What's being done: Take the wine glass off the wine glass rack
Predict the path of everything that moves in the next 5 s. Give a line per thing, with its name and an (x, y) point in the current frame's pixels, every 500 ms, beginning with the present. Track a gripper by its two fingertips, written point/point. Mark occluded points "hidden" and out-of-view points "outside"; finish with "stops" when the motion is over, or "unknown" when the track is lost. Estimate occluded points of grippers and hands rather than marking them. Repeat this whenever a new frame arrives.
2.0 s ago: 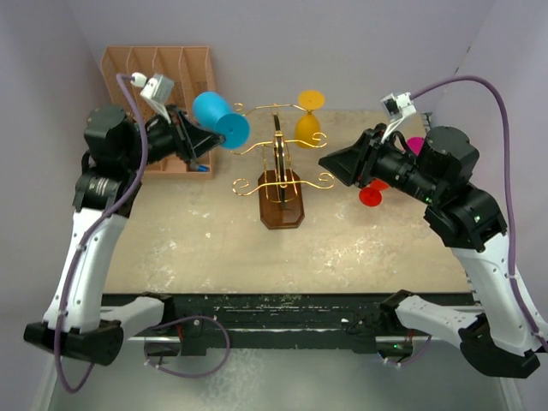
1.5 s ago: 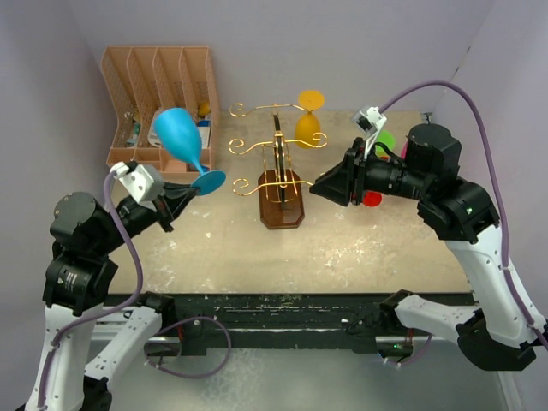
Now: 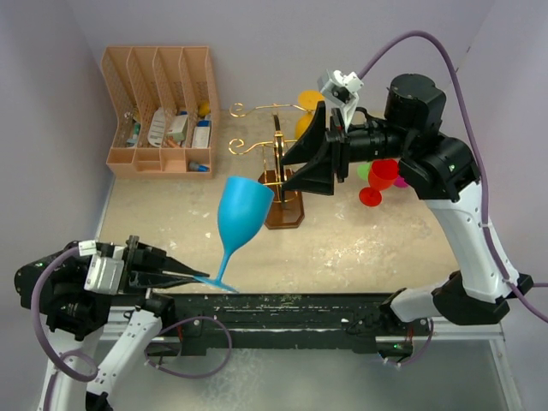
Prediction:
blue wine glass: (239, 223) (243, 230) (251, 216) (271, 194) (314, 157) (356, 119) (414, 149) (424, 173) (424, 185) (420, 184) (418, 184)
robot's left gripper: (207, 278)/(207, 278) (202, 288)/(202, 288) (211, 269)/(211, 269) (218, 256)/(218, 256) (229, 220)/(221, 257) (230, 188)/(231, 218) (240, 158)/(248, 169) (250, 138)/(261, 142) (249, 141)/(260, 145) (243, 148)/(255, 152) (241, 154)/(254, 159)
robot's right gripper: (282, 183)/(281, 161) (294, 211)/(280, 186) (294, 207)/(278, 184) (283, 198)/(282, 197) (295, 210)/(295, 210) (340, 126)/(340, 126) (419, 126)/(419, 126) (432, 164)/(432, 164) (422, 168)/(422, 168) (415, 172)/(415, 172) (414, 169)/(415, 170)

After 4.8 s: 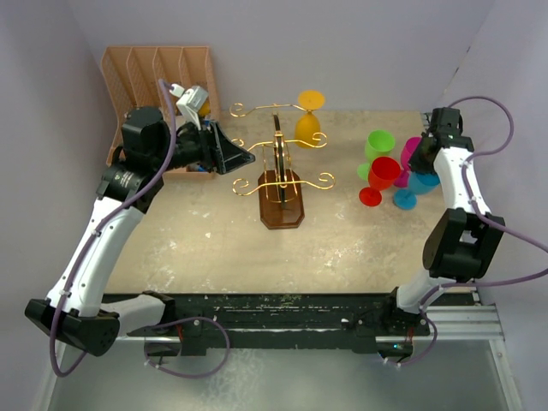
yellow wine glass: (308, 122) (308, 122) (308, 122) (308, 122) (308, 122) (308, 122) (308, 122) (310, 115) (312, 115) (312, 114) (308, 106)
robot's left gripper: (241, 151)/(254, 156) (240, 154)/(253, 159) (239, 158)/(252, 162) (227, 160)/(241, 166) (219, 167)/(234, 172) (220, 174)/(235, 177) (221, 176)/(236, 178) stops
robot's right gripper: (415, 170)/(415, 170) (411, 168)/(416, 171) (411, 142)/(419, 146) (339, 76)/(345, 81) (325, 87)/(328, 93) (325, 87)/(328, 92) (318, 97)/(321, 101) (318, 99)/(318, 99) (322, 102)/(322, 102) (325, 97)/(325, 97) (317, 100)/(317, 100)

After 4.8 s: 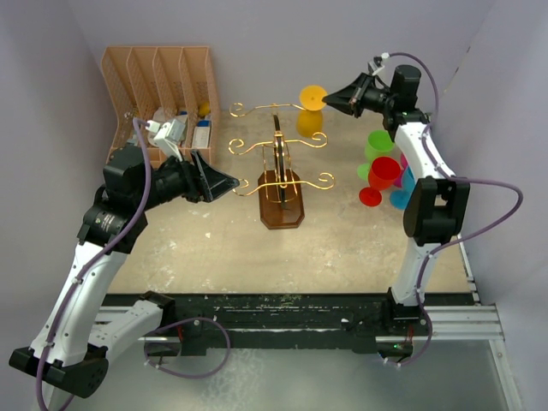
yellow wine glass: (311, 115) (303, 94) (296, 73) (296, 73) (335, 127) (311, 126) (298, 110) (294, 113) (298, 113) (294, 114) (280, 121)
robot's left gripper: (224, 179)/(238, 180) (224, 178)/(238, 180) (224, 179)/(238, 180) (229, 168)/(241, 168) (228, 175)/(233, 171) (242, 168)/(246, 155) (251, 157)/(254, 142) (254, 154)/(255, 139) (257, 155)/(256, 139) (259, 155)/(258, 145) (261, 162)/(260, 154)
robot's right gripper: (323, 100)/(323, 100) (311, 95)/(311, 95) (309, 78)/(309, 78) (304, 94)/(304, 94) (329, 170)/(329, 170) (302, 167)/(302, 167) (285, 162)/(285, 162) (279, 168)/(279, 168) (281, 167)/(281, 167) (276, 168)/(276, 168) (267, 174)/(267, 174)

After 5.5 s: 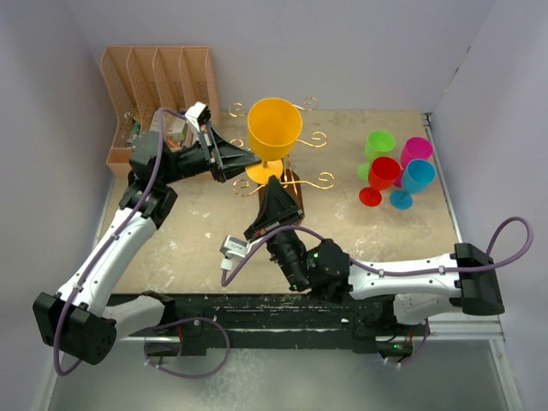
yellow wine glass: (273, 134) (279, 139) (282, 143) (282, 156) (282, 170) (316, 171) (359, 171) (363, 185) (371, 195) (380, 196) (379, 196)
gold wire rack with wooden base: (279, 167) (279, 167) (279, 167) (279, 167) (279, 167) (279, 167) (279, 167) (272, 159) stops
robot's left gripper: (261, 158)/(261, 158) (266, 162)/(266, 162) (266, 163)/(266, 163) (264, 172)/(264, 172) (261, 174)/(261, 174) (260, 177)/(262, 173) (246, 173)/(254, 169) (232, 171)/(242, 173) (230, 171)/(241, 174) (230, 172)/(241, 174) (232, 176)/(242, 178)
robot's right gripper: (266, 179)/(268, 177) (290, 190)/(302, 179) (340, 136)/(366, 121) (293, 153)/(314, 139) (295, 153)/(313, 142) (308, 151)/(308, 151) (392, 149)/(392, 149) (378, 181)/(378, 181) (386, 192)/(386, 192) (399, 197)/(399, 197) (398, 196)/(398, 196)

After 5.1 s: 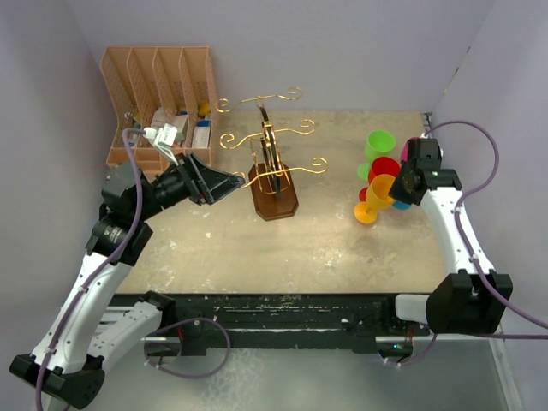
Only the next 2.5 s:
yellow wine glass: (378, 196) (384, 199) (387, 202) stops
robot's left gripper: (232, 176)/(243, 178) (234, 178)/(245, 180) (236, 179)/(246, 181) (236, 179)/(246, 180) (220, 183)/(238, 184) (200, 182)/(224, 183)
robot's right gripper: (397, 197)/(397, 197) (402, 201)/(402, 201) (402, 202)/(405, 204) (404, 188)/(416, 195) (391, 153)/(422, 166) (389, 150)/(419, 162)

